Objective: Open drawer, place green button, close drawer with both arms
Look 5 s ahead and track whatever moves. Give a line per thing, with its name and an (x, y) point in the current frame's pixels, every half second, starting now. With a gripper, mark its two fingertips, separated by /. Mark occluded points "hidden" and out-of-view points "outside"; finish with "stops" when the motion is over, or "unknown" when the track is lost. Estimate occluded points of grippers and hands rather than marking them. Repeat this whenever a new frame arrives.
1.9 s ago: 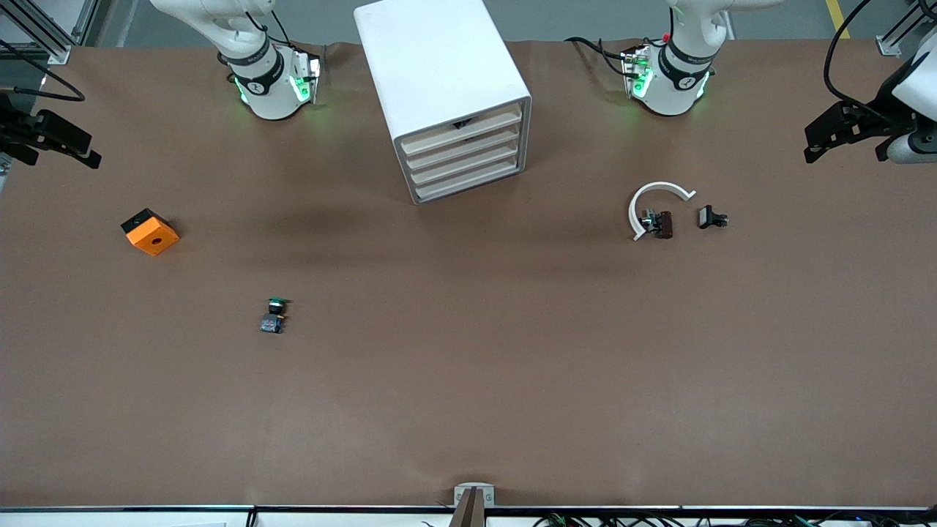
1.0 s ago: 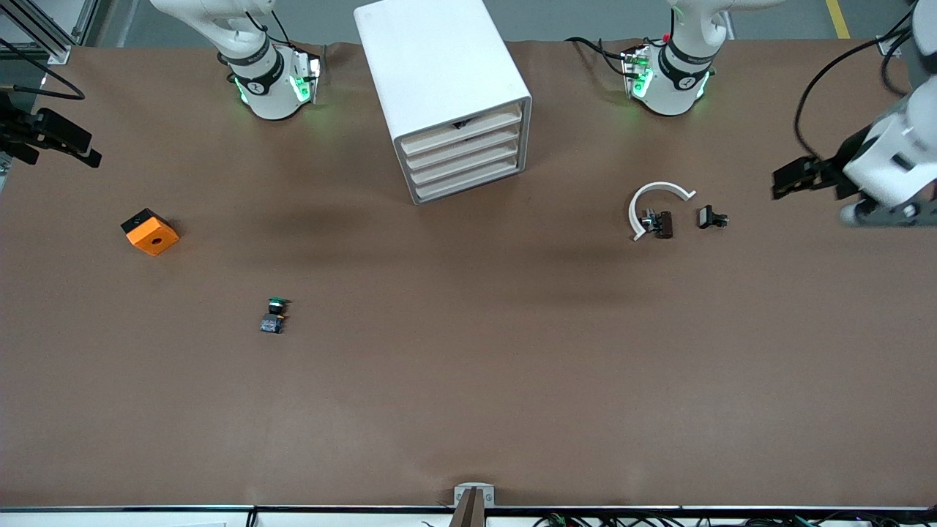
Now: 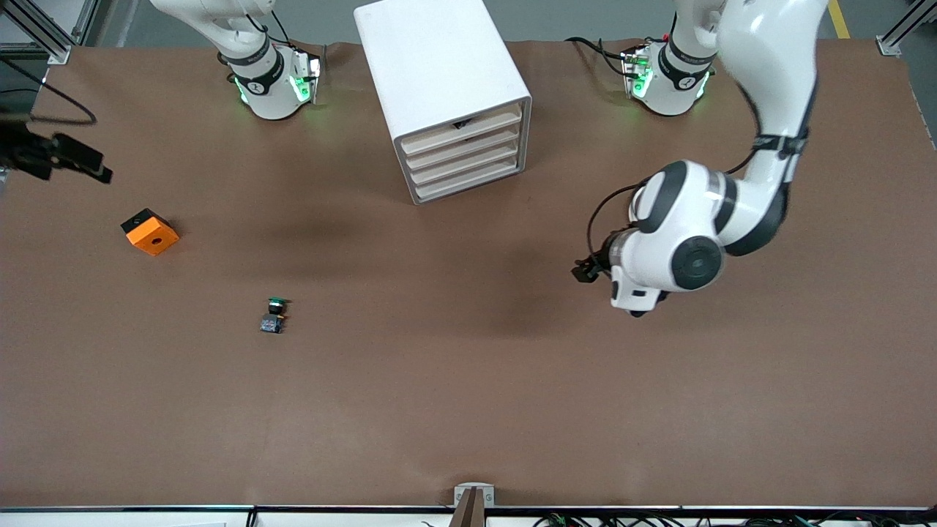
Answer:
green button: (274, 316) (274, 316) (274, 316) (274, 316) (274, 316) (274, 316) (274, 316) (284, 310) (342, 276) (399, 241) (443, 217)
white drawer: (454, 138) (454, 138) (454, 138) (454, 138) (454, 138) (454, 138) (455, 139) (465, 162) (470, 172) (474, 182) (477, 189)
robot's left gripper: (577, 263)/(609, 236) (537, 264)/(546, 227) (518, 227)/(520, 192) (500, 204)/(499, 173) (483, 186)/(480, 158) (476, 170)/(474, 155) (474, 161)/(474, 156) (490, 195)/(489, 191) (504, 229)/(502, 217) (521, 257)/(515, 224) (570, 285)/(561, 245)
robot's right gripper: (53, 176)/(109, 179) (80, 232)/(132, 236) (140, 274)/(188, 280) (213, 311)/(252, 316) (243, 313)/(281, 317) (252, 320)/(288, 324) (255, 321)/(289, 324) (264, 323)/(280, 325) (279, 304)/(295, 309) (385, 249)/(400, 258) (440, 211)/(454, 222)

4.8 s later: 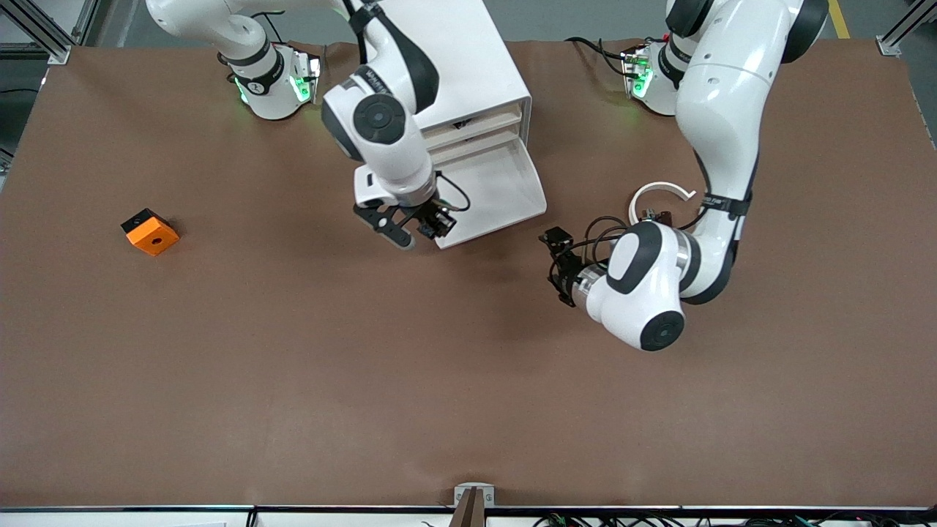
green button: (435, 220) (457, 213) (479, 206) (501, 199) (501, 199) (501, 199) (500, 199) hidden hidden hidden hidden
white drawer: (477, 189) (477, 189) (477, 189) (477, 189) (477, 189) (477, 189) (477, 187) (465, 162) (455, 140) stops
robot's left gripper: (550, 275)/(542, 238) (612, 293)/(602, 245) (628, 280)/(635, 230) (609, 262)/(637, 224) (576, 250)/(612, 227) (542, 268)/(576, 249) (505, 246)/(537, 227) (483, 217)/(515, 198) (466, 184)/(496, 165) (466, 186)/(495, 165) (524, 239)/(554, 212)
robot's right gripper: (424, 223)/(439, 233) (460, 203)/(472, 214) (482, 205)/(493, 217) (490, 198)/(502, 210) (485, 190)/(511, 215) (444, 219)/(483, 237) (328, 246)/(378, 256) (167, 234)/(222, 235) (39, 215)/(94, 211) (29, 209)/(83, 207) (28, 210)/(85, 207)

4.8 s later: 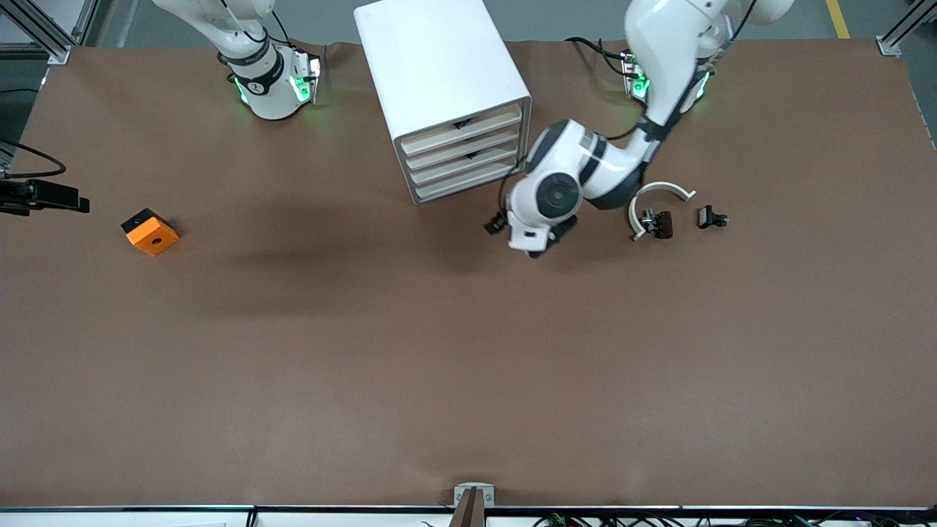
robot's left gripper: (494, 222)/(522, 197) (581, 255)/(615, 225) (686, 270)/(727, 246) (758, 255)/(804, 232) (804, 237)/(856, 218) (858, 194)/(921, 182) (857, 154)/(923, 149) (814, 137)/(879, 137) (811, 144)/(875, 143) (804, 154)/(866, 153) (809, 156)/(872, 154)
robot's right gripper: (30, 209)/(86, 206) (1, 203)/(62, 201) outside/(36, 169) outside/(30, 147) outside/(59, 140) outside/(55, 140) outside/(58, 136) outside/(62, 137) stops

